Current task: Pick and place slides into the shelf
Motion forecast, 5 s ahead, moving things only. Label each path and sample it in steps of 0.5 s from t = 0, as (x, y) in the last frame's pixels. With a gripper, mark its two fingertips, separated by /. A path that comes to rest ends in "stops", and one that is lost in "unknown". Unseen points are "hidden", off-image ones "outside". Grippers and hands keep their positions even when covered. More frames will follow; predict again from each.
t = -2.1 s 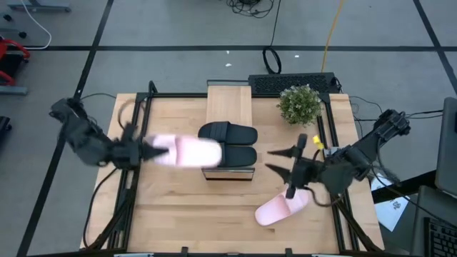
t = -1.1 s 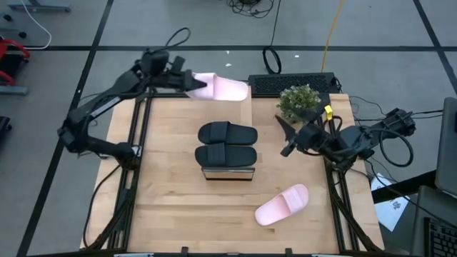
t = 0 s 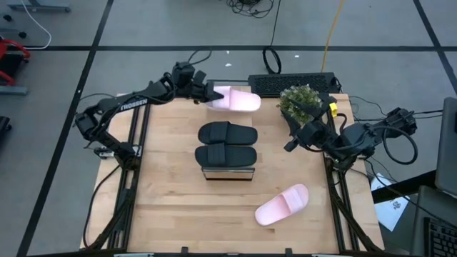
pink slide sandal: (231, 100) (231, 108) (230, 111) (230, 113) (230, 115) stops
robot's left gripper: (223, 97)/(223, 97) (223, 104)/(223, 104) (222, 107)/(222, 107) (221, 112)/(221, 112) (221, 114)/(221, 114) (220, 116)/(220, 116) (219, 118)/(220, 117) (216, 116)/(220, 115) (212, 118)/(216, 117) (207, 122)/(211, 121) (198, 115)/(202, 114)

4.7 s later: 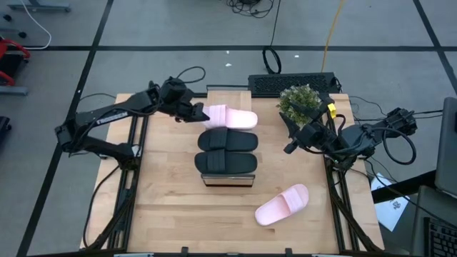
robot's left gripper: (205, 120)/(209, 119) (191, 114)/(194, 113) (187, 121)/(191, 121) (188, 125)/(191, 126) (188, 125)/(191, 126) (197, 129)/(198, 133) (205, 155)/(206, 163) (217, 190)/(218, 200) (232, 230)/(233, 237) (232, 231)/(233, 236) (225, 239)/(226, 244)
robot's right gripper: (280, 112)/(287, 102) (277, 139)/(281, 129) (292, 171)/(294, 162) (297, 190)/(300, 184) (296, 197)/(299, 193) (294, 201)/(296, 197) (291, 202)/(291, 198) (294, 192)/(288, 187) (312, 183)/(303, 177) (307, 202)/(298, 194) (301, 211)/(300, 205)

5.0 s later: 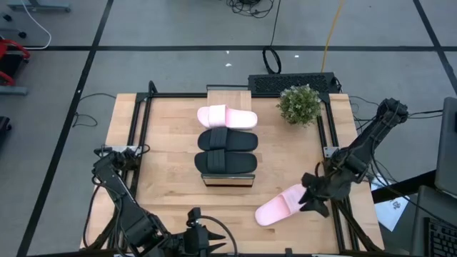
pink slide sandal: (282, 205) (282, 205) (279, 205) (278, 206) (277, 206) (277, 206) (277, 206) (277, 206) (276, 206) (274, 208) (273, 209)
robot's left gripper: (225, 239)/(226, 244) (224, 238)/(225, 242) (226, 236)/(226, 240) (225, 237)/(226, 241) (222, 236)/(223, 240) (215, 240)/(216, 244) stops
robot's right gripper: (301, 211)/(300, 205) (303, 208)/(304, 202) (298, 210)/(298, 205) (295, 206)/(294, 204) (296, 209)/(296, 206) (299, 206)/(300, 203) (296, 200)/(297, 198) (295, 201)/(296, 199) (292, 202)/(293, 199) (288, 206)/(290, 204) (285, 207)/(286, 205)

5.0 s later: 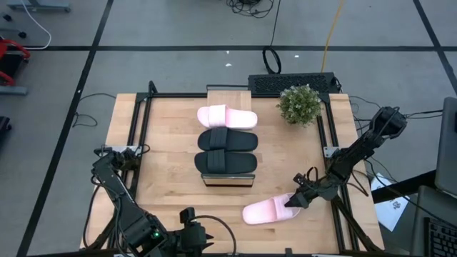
pink slide sandal: (273, 209) (271, 210) (269, 212) (269, 222) (269, 228) (260, 216) (246, 216) (236, 223) stops
robot's left gripper: (213, 238)/(214, 243) (212, 237)/(213, 242) (212, 233)/(213, 237) (210, 233)/(210, 237) (208, 225)/(209, 229) (211, 224)/(211, 229) (222, 218)/(222, 222) (229, 211)/(229, 215) (230, 199)/(230, 208) (235, 203)/(233, 215) (236, 207)/(234, 218)
robot's right gripper: (285, 207)/(286, 205) (284, 208)/(285, 206) (280, 210)/(281, 209) (282, 216)/(282, 216) (286, 230)/(286, 230) (282, 212)/(282, 212) (264, 217)/(264, 217) (257, 216)/(257, 216) (257, 215)/(257, 215) (255, 214)/(255, 214) (254, 209)/(254, 209)

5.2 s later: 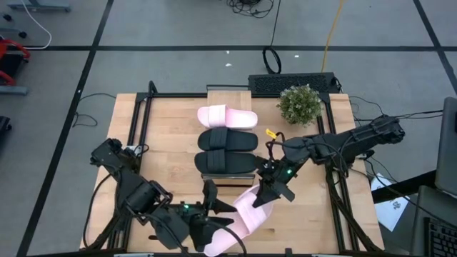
pink slide sandal: (239, 222) (231, 230) (230, 230) (226, 230) (222, 230) (218, 226) (220, 191) (217, 156) (211, 121) (205, 86) (201, 70)
robot's left gripper: (238, 209)/(235, 219) (240, 204)/(237, 215) (240, 204)/(238, 215) (239, 206)/(239, 207) (225, 205)/(225, 205) (215, 207)/(215, 207) (212, 174)/(212, 174) (210, 131)/(210, 131) (206, 102)/(206, 102) (194, 71)/(194, 71) (189, 59)/(189, 59)
robot's right gripper: (253, 206)/(253, 206) (245, 214)/(245, 214) (243, 213)/(243, 213) (242, 212)/(242, 211) (239, 202)/(237, 201) (253, 197)/(249, 196) (246, 198)/(246, 198) (249, 168)/(249, 168) (250, 124)/(250, 124) (252, 91)/(252, 91) (236, 71)/(236, 70)

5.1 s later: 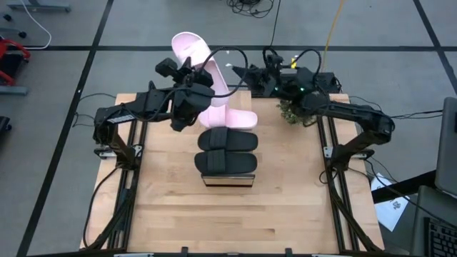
pink slide sandal: (200, 68) (199, 61) (207, 60) (211, 58) (213, 56) (220, 55) (224, 57) (226, 57) (227, 55) (232, 48) (238, 40)
robot's left gripper: (189, 58)/(189, 58) (188, 51)/(188, 51) (200, 49)/(200, 49) (203, 47)/(203, 47) (207, 43)/(207, 43) (218, 45)/(218, 45) (219, 47)/(219, 47) (224, 50)/(224, 50) (230, 54)/(230, 54) (232, 57)/(233, 58) (235, 67)/(237, 71)
robot's right gripper: (235, 68)/(234, 68) (236, 64)/(236, 64) (237, 57)/(234, 59) (239, 57)/(235, 61) (237, 58)/(233, 63) (239, 53)/(234, 59) (239, 51)/(235, 58) (243, 44)/(240, 50) (243, 43)/(242, 46) (244, 43)/(244, 43) (248, 37)/(248, 37)

